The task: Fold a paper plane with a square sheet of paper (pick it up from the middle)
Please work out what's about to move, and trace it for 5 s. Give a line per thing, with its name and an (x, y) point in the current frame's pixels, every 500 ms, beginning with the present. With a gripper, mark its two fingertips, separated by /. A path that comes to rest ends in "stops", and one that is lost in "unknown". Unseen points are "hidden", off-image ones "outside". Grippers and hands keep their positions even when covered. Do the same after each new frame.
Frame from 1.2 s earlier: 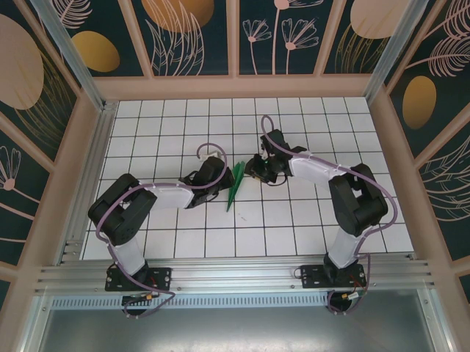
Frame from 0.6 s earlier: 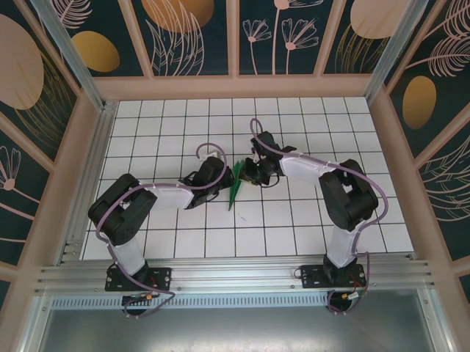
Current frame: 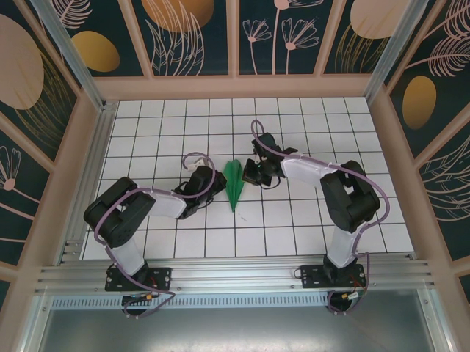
green paper plane: (234, 182) (234, 184) (233, 185) (233, 185) (234, 185) (234, 186) (234, 187) (233, 187) (232, 187) (237, 181) (245, 174)
robot's left gripper: (222, 178)/(223, 177) (222, 180)/(222, 180) (221, 182)/(222, 181) (223, 180)/(224, 180) (225, 179)/(225, 178) (225, 179)/(225, 179) (221, 182)/(222, 182) (220, 183)/(221, 182) (220, 183)/(220, 183) (219, 185)/(219, 184) (211, 178)/(217, 172)
robot's right gripper: (245, 180)/(245, 180) (245, 183)/(248, 184) (247, 185)/(250, 187) (239, 170)/(247, 172) (232, 175)/(242, 177) (235, 182)/(241, 183) (236, 186)/(242, 187) (231, 184)/(239, 186) (231, 181)/(235, 182) (230, 184)/(234, 185) (238, 180)/(238, 180)

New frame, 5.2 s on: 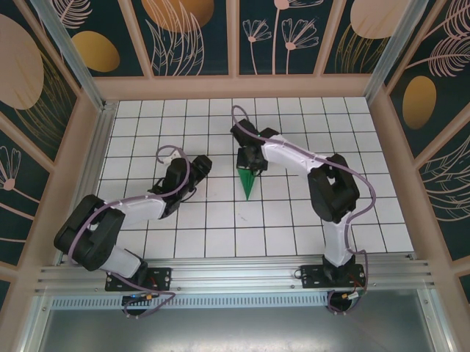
green paper plane: (248, 171) (259, 156) (263, 153) stops
robot's left gripper: (199, 168)/(208, 160) (186, 170)/(198, 160) (188, 173)/(200, 164) (189, 175)/(201, 165) (189, 172)/(202, 162) (169, 151)/(190, 138) (119, 148)/(146, 134) (105, 175)/(130, 162) (116, 166)/(142, 158) (122, 165)/(148, 159) (121, 164)/(147, 157)
robot's right gripper: (249, 167)/(250, 167) (264, 149)/(265, 149) (262, 153)/(268, 153) (262, 154)/(269, 154) (258, 144)/(270, 144) (284, 93)/(310, 102) (343, 127)/(368, 143) (337, 163)/(361, 176) (326, 160)/(351, 168) (322, 159)/(347, 165) (322, 158)/(347, 164)

